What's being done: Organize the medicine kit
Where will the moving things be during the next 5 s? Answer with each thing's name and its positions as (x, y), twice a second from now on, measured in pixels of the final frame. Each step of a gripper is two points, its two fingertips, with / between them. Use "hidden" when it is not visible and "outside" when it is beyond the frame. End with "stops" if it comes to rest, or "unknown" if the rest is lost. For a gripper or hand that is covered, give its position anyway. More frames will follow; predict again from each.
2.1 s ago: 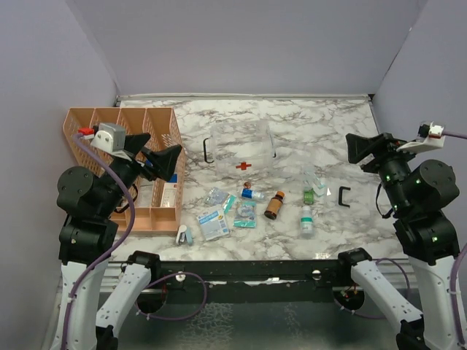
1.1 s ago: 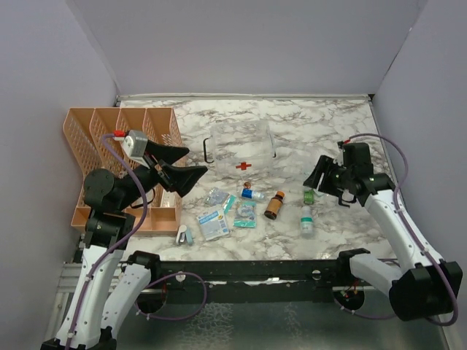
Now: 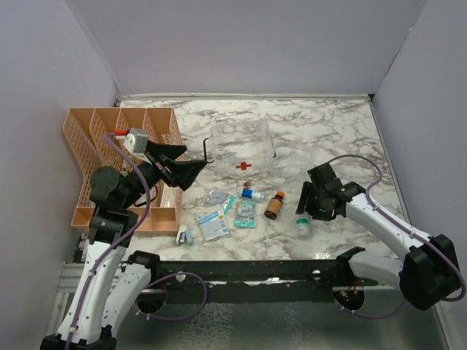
white bottle with green label: (303, 222) (302, 222) (299, 223) (281, 179) (249, 131) (247, 133) (232, 144) (225, 157) (222, 161) stops
robot's left gripper: (187, 145)/(205, 159) (182, 143)/(203, 155) (185, 151)/(206, 161) (177, 156)/(200, 162) stops
robot's right gripper: (298, 211)/(313, 216) (295, 220)/(310, 224) (293, 223)/(304, 226) (276, 181)/(286, 183) (243, 132)/(252, 134) (242, 135)/(252, 136) (223, 149)/(232, 149) (220, 158)/(229, 158) (215, 163)/(227, 163) (215, 161)/(227, 161) (239, 138)/(253, 140)

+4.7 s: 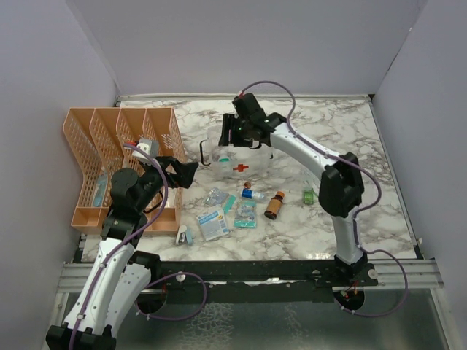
brown bottle with orange cap: (274, 206) (274, 206) (274, 206) (276, 205) (277, 204) (273, 176) (256, 136) (246, 135) (239, 145) (236, 159) (233, 161)
robot's right gripper: (219, 145)/(233, 146) (264, 165)/(278, 168) (275, 200)/(287, 205) (271, 203)/(283, 209) (272, 204)/(281, 209) (271, 183)/(279, 186) (251, 135)/(260, 136) (239, 138)/(248, 138) (234, 147)/(244, 147) (233, 161)/(241, 160) (226, 164)/(238, 164)

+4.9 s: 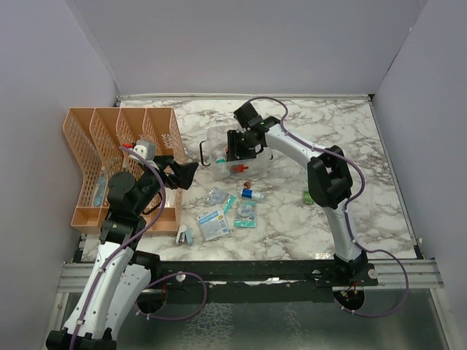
white and blue gauze packet: (213, 225) (213, 225) (213, 225) (213, 225) (213, 225) (213, 225) (212, 225) (220, 200) (229, 183) (233, 175) (234, 173)
robot's left gripper: (174, 155)/(197, 161) (173, 155)/(197, 161) (179, 155)/(201, 163) (193, 161)/(209, 171) (208, 185)/(221, 187) (200, 194)/(211, 193) (197, 190)/(209, 190) (196, 180)/(213, 179) (208, 177)/(223, 176) (225, 175)/(228, 175) (229, 171)/(230, 172)
robot's right gripper: (227, 163)/(238, 163) (224, 165)/(235, 164) (225, 150)/(237, 149) (252, 161)/(265, 159) (255, 207)/(263, 205) (228, 221)/(237, 220) (220, 219)/(222, 219) (227, 198)/(228, 198) (244, 181)/(245, 181) (244, 177)/(244, 177) (241, 181)/(250, 179)

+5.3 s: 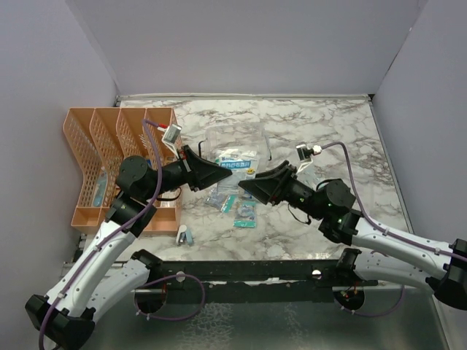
white and blue gauze packet: (236, 170) (238, 171) (243, 154) (245, 150) (245, 150) (244, 156) (247, 156) stops
robot's left gripper: (231, 169)/(231, 170) (229, 167)/(233, 171) (187, 159)/(207, 161) (178, 168)/(199, 169) (171, 167)/(193, 167) stops
robot's right gripper: (240, 182)/(241, 178) (244, 180)/(244, 180) (235, 145)/(237, 145) (240, 138)/(241, 138) (243, 148)/(244, 147) (235, 156)/(237, 155) (247, 153)/(248, 152) (242, 158)/(251, 153) (244, 147)/(252, 145) (247, 151)/(253, 150) (249, 157)/(254, 155)

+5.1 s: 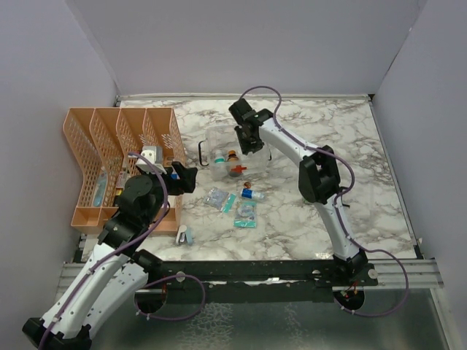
clear pouch with two teal ends: (245, 214) (245, 214) (245, 214) (245, 214) (245, 214) (244, 213) (243, 195) (241, 184) (237, 182) (239, 171) (247, 151)
robot's left gripper: (174, 167)/(196, 168) (197, 178)/(217, 182) (206, 180)/(227, 185) (209, 181)/(230, 183) (209, 182)/(230, 182) (207, 181)/(227, 182) (213, 178)/(231, 182) (230, 181)/(237, 184) (232, 180)/(233, 180) (227, 176)/(229, 176) (240, 143)/(243, 143)
robot's right gripper: (247, 153)/(253, 151) (252, 142)/(260, 140) (267, 175)/(278, 174) (261, 201)/(269, 203) (251, 206)/(256, 208) (250, 205)/(251, 205) (249, 187)/(250, 187) (249, 172)/(250, 171) (246, 176)/(247, 175) (251, 178)/(259, 177) (271, 171)/(280, 171)

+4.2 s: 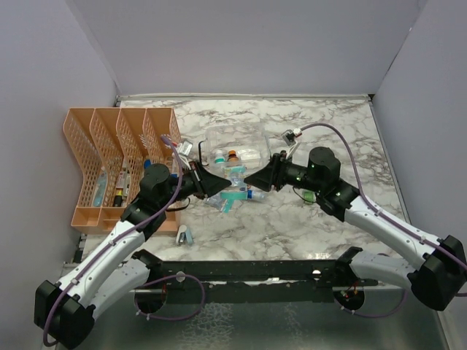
clear pouch with two teal ends: (234, 183) (242, 163) (250, 142) (251, 147) (248, 156) stops
robot's left gripper: (229, 181)/(231, 182) (230, 162)/(232, 162) (245, 139)/(248, 138) (246, 144)/(249, 143) (248, 150)/(250, 149) (246, 154)/(253, 152) (237, 157)/(250, 153) (215, 147)/(233, 142) (185, 146)/(203, 140) (168, 157)/(184, 147) (168, 161)/(184, 151)
robot's right gripper: (245, 179)/(251, 176) (260, 176)/(269, 175) (273, 173)/(284, 175) (284, 160)/(295, 164) (285, 160)/(296, 163) (281, 161)/(293, 163) (281, 161)/(292, 162) (261, 168)/(272, 166) (224, 194)/(233, 189) (208, 195)/(213, 191) (209, 203)/(215, 196)

